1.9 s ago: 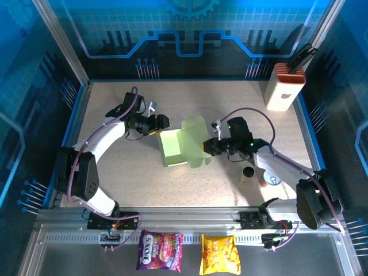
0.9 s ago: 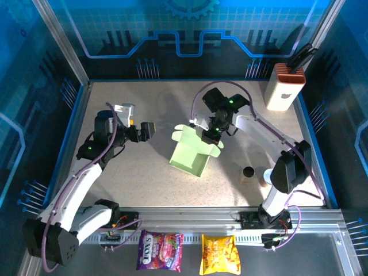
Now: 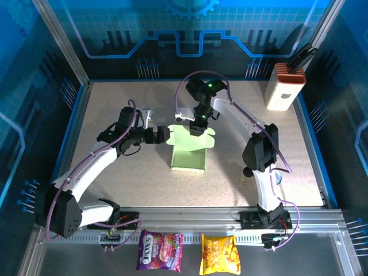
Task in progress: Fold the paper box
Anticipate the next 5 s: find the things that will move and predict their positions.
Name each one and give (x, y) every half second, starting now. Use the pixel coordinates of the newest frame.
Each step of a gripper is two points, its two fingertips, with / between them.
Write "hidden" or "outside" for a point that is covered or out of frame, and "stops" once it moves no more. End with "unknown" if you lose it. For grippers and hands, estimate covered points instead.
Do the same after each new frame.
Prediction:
robot's left gripper: (150, 134)/(168, 133) (153, 134)/(169, 133) (157, 132)/(170, 132) (163, 139)/(173, 140) (167, 137)/(174, 138) (170, 138)/(174, 139) (164, 135)/(175, 139) (169, 135)/(178, 139) (172, 135)/(178, 138) (174, 135)/(176, 137) (174, 135)/(175, 135)
robot's right gripper: (193, 135)/(193, 130) (206, 130)/(213, 122) (213, 139)/(222, 135) (210, 140)/(218, 137) (210, 142)/(214, 140) (210, 142)/(212, 141) (209, 143)/(212, 142) (211, 145)/(216, 143) (215, 144)/(218, 142) (215, 142)/(216, 142) (214, 139)/(214, 139)

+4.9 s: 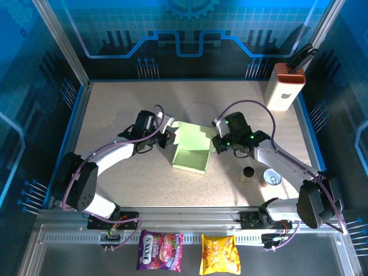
light green paper box: (193, 147) (191, 138) (187, 128) (187, 130) (187, 131) (187, 133) stops
robot's left gripper: (175, 136)/(176, 136) (172, 131)/(172, 131) (170, 122)/(172, 123) (174, 122)/(175, 122) (174, 127)/(176, 127) (171, 132)/(175, 132) (171, 134)/(174, 135) (170, 136)/(174, 137) (162, 137)/(169, 138) (153, 122)/(166, 122) (157, 128)/(173, 122)
robot's right gripper: (214, 141)/(215, 141) (209, 130)/(210, 130) (205, 121)/(205, 121) (204, 118)/(204, 118) (204, 124)/(205, 124) (204, 127)/(204, 127) (204, 128)/(204, 128) stops

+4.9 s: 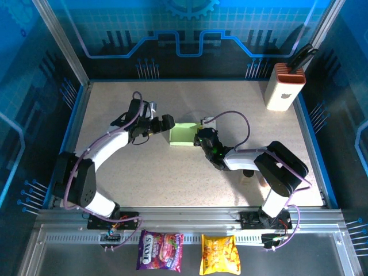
light green paper box: (185, 134) (185, 133) (183, 134) (180, 138) (182, 141) (182, 145) (181, 145) (181, 144) (182, 142) (181, 141) (181, 139)
robot's left gripper: (156, 129)/(173, 123) (161, 126)/(174, 118) (158, 124)/(172, 117) (155, 125)/(170, 119) (148, 130)/(160, 127) (144, 134)/(156, 133) (149, 142)/(159, 143) (154, 148)/(165, 148) (160, 138)/(167, 138) (161, 135)/(166, 136) (160, 131)/(165, 131)
robot's right gripper: (201, 129)/(202, 129) (204, 137)/(204, 137) (202, 135)/(203, 135) (200, 135)/(201, 135) (201, 133)/(201, 133) (197, 135)/(203, 133) (199, 133)/(208, 130) (195, 133)/(202, 130) (197, 131)/(199, 131) (198, 131)/(198, 131) (200, 130)/(200, 130)

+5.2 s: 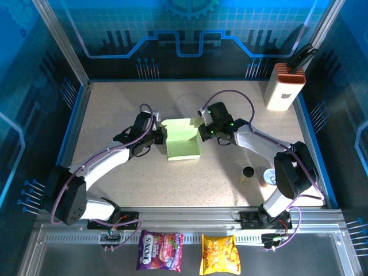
light green paper box: (183, 139) (182, 137) (186, 134) stops
robot's left gripper: (161, 132)/(165, 132) (166, 131)/(166, 131) (171, 127)/(171, 127) (173, 125)/(174, 125) (173, 129)/(175, 129) (171, 138)/(174, 139) (162, 138)/(167, 138) (164, 123)/(175, 123) (173, 132)/(182, 131) (174, 136)/(181, 136) (173, 136)/(180, 136)
robot's right gripper: (201, 130)/(201, 130) (201, 131)/(201, 130) (204, 127)/(204, 127) (205, 126)/(205, 126) (205, 127)/(205, 127) (203, 132)/(203, 132) (203, 137)/(203, 137) (203, 138)/(203, 138) (200, 140)/(205, 140) (203, 146)/(209, 145) (199, 138)/(204, 137)

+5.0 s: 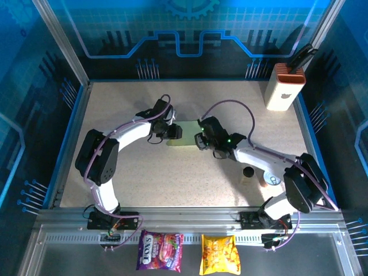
light green paper box: (186, 133) (187, 133) (186, 133) (180, 146) (179, 156) stops
robot's left gripper: (173, 136)/(180, 136) (167, 134)/(176, 133) (171, 137)/(176, 136) (167, 146)/(172, 145) (160, 163)/(167, 161) (160, 150)/(168, 150) (171, 140)/(179, 142) (172, 142)/(178, 146) (172, 143)/(176, 145) stops
robot's right gripper: (199, 138)/(204, 137) (197, 133)/(205, 131) (198, 137)/(203, 137) (195, 146)/(200, 145) (193, 162)/(199, 160) (196, 157)/(201, 154) (196, 161)/(201, 151) (199, 162)/(203, 151) (196, 166)/(198, 154) (189, 174)/(187, 157) (184, 176)/(180, 158)

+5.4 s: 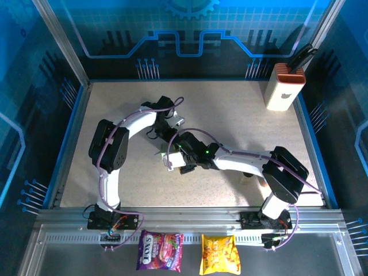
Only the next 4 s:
robot's left gripper: (172, 141)/(175, 142) (171, 142)/(174, 144) (172, 141)/(176, 143) (160, 129)/(165, 130) (154, 131)/(162, 132) (155, 140)/(166, 140) (158, 147)/(170, 148) (162, 152)/(171, 153) (165, 153)/(169, 153)
robot's right gripper: (180, 166)/(176, 150) (176, 156)/(173, 145) (179, 154)/(177, 145) (185, 158)/(184, 149) (187, 159)/(186, 144) (188, 147)/(192, 133) (200, 146)/(210, 138) (200, 146)/(206, 141) (200, 147)/(203, 144)

